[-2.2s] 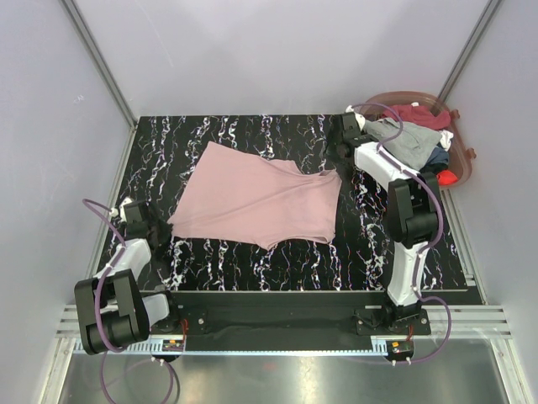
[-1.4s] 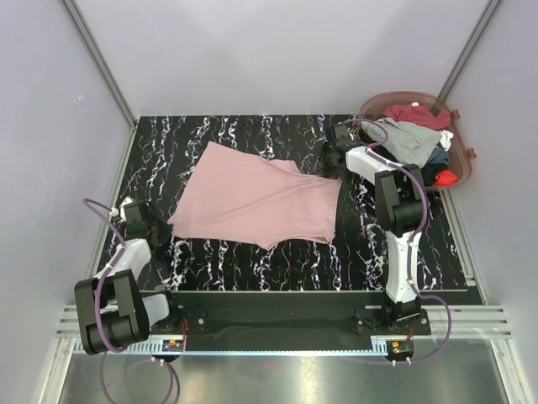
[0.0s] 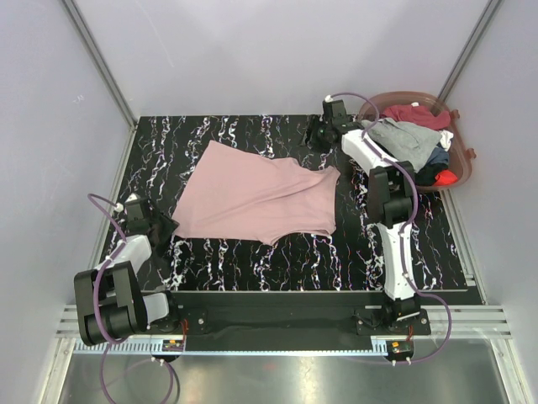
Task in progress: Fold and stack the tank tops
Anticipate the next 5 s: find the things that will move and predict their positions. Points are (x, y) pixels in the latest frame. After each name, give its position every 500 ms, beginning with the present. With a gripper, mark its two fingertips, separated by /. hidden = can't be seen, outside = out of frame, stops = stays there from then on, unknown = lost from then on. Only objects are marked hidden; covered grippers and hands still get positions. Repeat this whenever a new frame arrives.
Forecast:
robot's right gripper: (299, 145)/(311, 150) (289, 160)/(297, 164) (287, 146)/(290, 147) (292, 133)/(306, 137) (297, 180)/(311, 182) (283, 225)/(296, 223) (275, 234)/(286, 230) (277, 233)/(281, 231) stops

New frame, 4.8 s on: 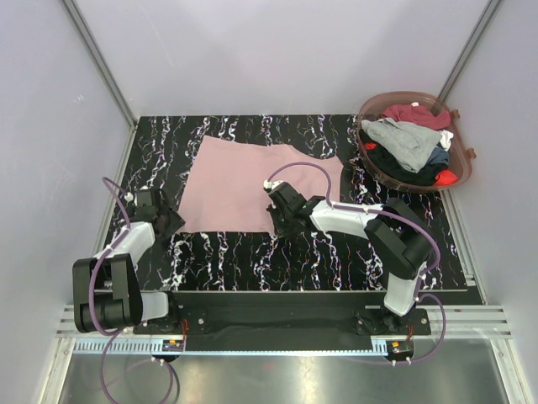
pink tank top: (258, 189) (258, 189) (259, 188) (260, 184) (261, 181) stops
robot's left gripper: (173, 231)/(182, 223) (178, 228)/(180, 225) (179, 223)/(179, 223) (180, 201)/(180, 201) (185, 185)/(185, 185) (189, 174)/(189, 174) (190, 170)/(190, 170) (179, 175)/(195, 162) (173, 190)/(192, 173) (173, 195)/(192, 177) (175, 197)/(191, 181)
robot's right gripper: (277, 232)/(277, 232) (276, 233)/(276, 233) (277, 232)/(277, 232) (276, 215)/(276, 215) (283, 202)/(283, 202) (285, 195)/(285, 195) (286, 188)/(286, 188) (284, 186)/(299, 184) (299, 198)/(316, 197) (304, 202)/(325, 203) (303, 202)/(319, 208)

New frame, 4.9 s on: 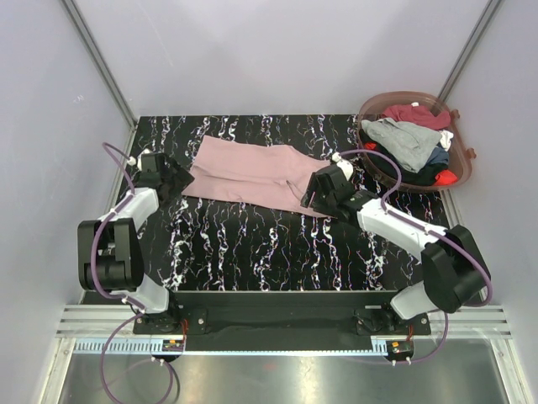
pink tank top: (261, 178) (261, 178) (262, 178) (262, 178) (264, 182) (274, 205) (281, 209) stops
robot's left gripper: (174, 196)/(191, 179) (181, 203)/(193, 190) (181, 196)/(192, 185) (186, 191)/(186, 191) (187, 199)/(187, 199) (195, 232)/(197, 230) (183, 231)/(203, 215) (195, 172)/(214, 161) (196, 175)/(213, 166) (199, 179)/(215, 171) (201, 179)/(213, 173)
robot's right gripper: (303, 201)/(321, 206) (295, 209)/(308, 218) (292, 205)/(304, 214) (298, 208)/(308, 216) (319, 213)/(319, 213) (339, 231)/(339, 231) (329, 216)/(347, 222) (297, 159)/(310, 160) (288, 159)/(300, 160) (290, 170)/(299, 171) (294, 171)/(297, 171)

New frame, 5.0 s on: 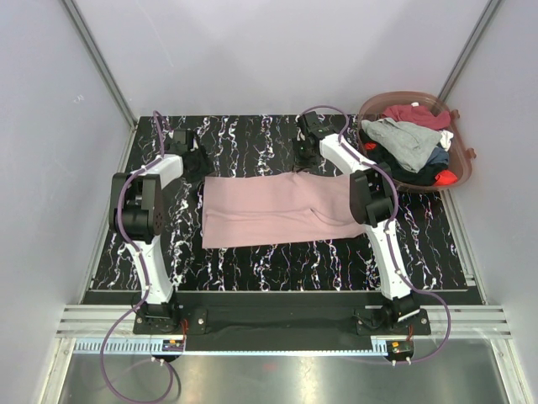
robot's left gripper: (201, 179)/(213, 173) (209, 176)/(209, 176) (205, 172)/(205, 172) (205, 184)/(205, 184) (204, 200)/(204, 200) (205, 196)/(205, 196) (204, 220)/(206, 219) (191, 221)/(210, 211) (187, 217)/(209, 202) (200, 218)/(220, 205) (213, 211)/(214, 211)
robot's right gripper: (295, 171)/(296, 171) (296, 170)/(296, 170) (304, 166)/(304, 166) (310, 179)/(310, 179) (311, 204)/(311, 204) (312, 202)/(312, 202) (313, 218)/(313, 218) (313, 215)/(319, 216) (318, 207)/(327, 210) (328, 204)/(342, 209) (330, 199)/(345, 205)

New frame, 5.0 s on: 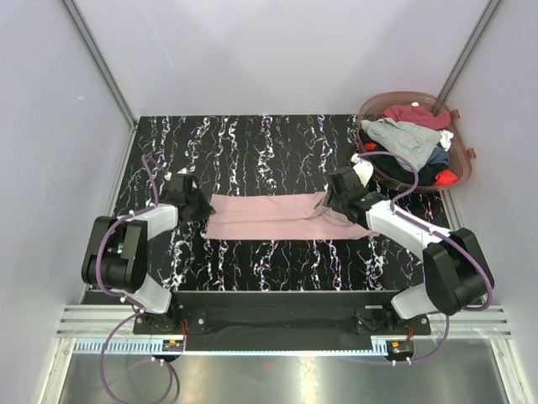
pink tank top: (289, 216) (282, 215) (274, 214) (272, 214) (271, 215) (268, 216) (267, 218) (266, 218) (266, 216) (274, 210) (277, 207)
robot's left gripper: (213, 211)/(213, 211) (192, 210)/(192, 210) (191, 210)/(191, 210) (191, 212)/(191, 212) (191, 212)/(191, 212) (189, 213)/(189, 213) (188, 218)/(188, 218) (188, 218)/(188, 218) (197, 225)/(197, 225) (238, 251)/(238, 251) (247, 267)/(265, 255)
robot's right gripper: (330, 199)/(345, 205) (322, 178)/(343, 186) (319, 162)/(337, 171) (335, 177)/(336, 177) (347, 188)/(347, 188) (340, 198)/(353, 206) (328, 193)/(349, 204) (313, 220)/(326, 228) (322, 216)/(322, 216) (315, 175)/(315, 175) (298, 158)/(308, 162)

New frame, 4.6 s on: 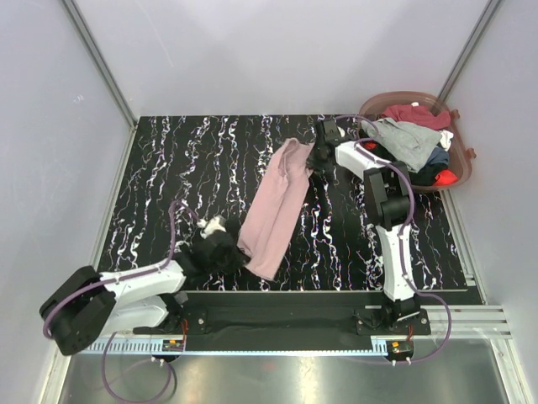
pink tank top: (277, 208) (277, 207) (277, 206) (277, 207) (279, 210) (279, 210) (279, 210) (279, 210) (279, 206) (278, 199) (279, 190)
robot's left gripper: (249, 260)/(249, 260) (240, 268)/(260, 257) (225, 256)/(239, 250) (244, 258)/(250, 256) (256, 268)/(265, 264) (245, 273)/(255, 271) (250, 276)/(257, 274) (251, 277)/(259, 275) (254, 277)/(254, 277) (258, 243)/(258, 243) (259, 208)/(259, 208)
robot's right gripper: (309, 167)/(310, 168) (298, 159)/(312, 165) (305, 179)/(316, 183) (299, 182)/(308, 185) (298, 169)/(306, 172) (300, 226)/(309, 227) (301, 272)/(312, 274) (297, 274)/(303, 275) (300, 274)/(300, 274) (296, 242)/(296, 242) (300, 205)/(300, 205)

